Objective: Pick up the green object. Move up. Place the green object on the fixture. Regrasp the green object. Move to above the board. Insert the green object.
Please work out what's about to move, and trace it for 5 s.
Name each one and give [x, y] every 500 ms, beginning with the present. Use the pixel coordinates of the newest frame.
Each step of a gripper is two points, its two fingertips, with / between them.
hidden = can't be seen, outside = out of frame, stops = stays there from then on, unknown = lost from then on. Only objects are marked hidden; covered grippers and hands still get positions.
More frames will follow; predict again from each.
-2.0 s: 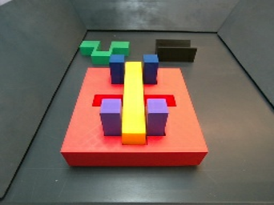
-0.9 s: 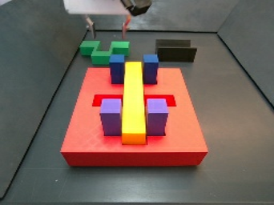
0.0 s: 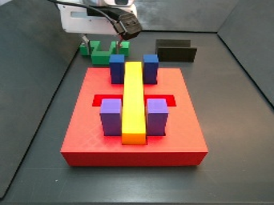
green arch-shaped block: [104, 52] [104, 52] [104, 52] [103, 50] [104, 52] [104, 51] [110, 41] [118, 28] [131, 20] [144, 22] [158, 23]
gripper: [116, 55]/[90, 54] [112, 59]/[86, 57] [112, 60]/[86, 59] [106, 58]/[95, 58] [108, 60]/[97, 59] [108, 59]/[96, 59] [107, 46]/[95, 46] [117, 36]/[104, 36] [135, 24]/[122, 24] [150, 24]/[136, 24] [164, 24]/[150, 24]

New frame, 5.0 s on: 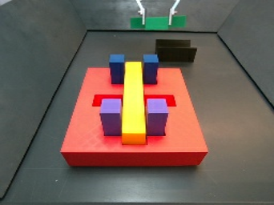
green arch-shaped block: [158, 23] [170, 23] [182, 27] [183, 33] [184, 39] [184, 42] stops
gripper: [164, 24]/[150, 24] [176, 24]/[163, 25] [189, 26]/[175, 27] [197, 30]/[184, 32] [194, 38]/[181, 39] [193, 40]/[181, 41] [201, 39]/[172, 41] [207, 18]/[176, 20] [221, 12]/[188, 13] [222, 15]/[190, 14] [224, 15]/[190, 15]

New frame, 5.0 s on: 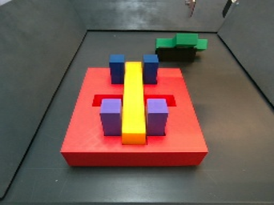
green arch-shaped block: [182, 43] [182, 43] [182, 43] [182, 43] [182, 43] [182, 43] [181, 43] [181, 42] [181, 42] [180, 40] [184, 31]
gripper: [224, 15]/[190, 15] [222, 19]/[189, 19] [210, 27]/[180, 29] [205, 31]/[176, 34] [203, 36]/[175, 38] [202, 37]/[174, 39] [199, 42]/[173, 43] [191, 43]/[179, 43] [192, 43]/[180, 43] [192, 39]/[180, 40] [192, 38]/[180, 38]

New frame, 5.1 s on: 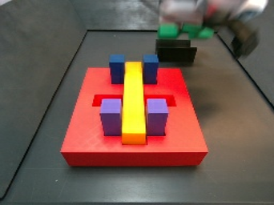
green arch-shaped block: [185, 28] hidden hidden hidden hidden [147, 5] [142, 26] [140, 40] [139, 55] [138, 66] [137, 68]
gripper: [195, 30]/[183, 31] outside outside outside outside outside [155, 16]/[129, 16] [153, 49]/[129, 49] [151, 55]/[128, 55] [149, 58]/[127, 57] [148, 60]/[126, 59]

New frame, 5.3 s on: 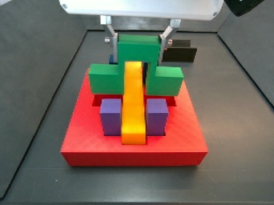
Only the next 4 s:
green arch-shaped block: [137, 68] [139, 68] [133, 69] [135, 73] [135, 76] [135, 78] [134, 80] [134, 81] [136, 87]
gripper: [148, 60]/[126, 59] [152, 60]/[130, 59] [144, 61]/[122, 60] [145, 64]/[123, 64] [147, 69]/[126, 69] [147, 72]/[126, 72] [146, 73]/[125, 73] [145, 74]/[124, 74] [147, 80]/[127, 79]

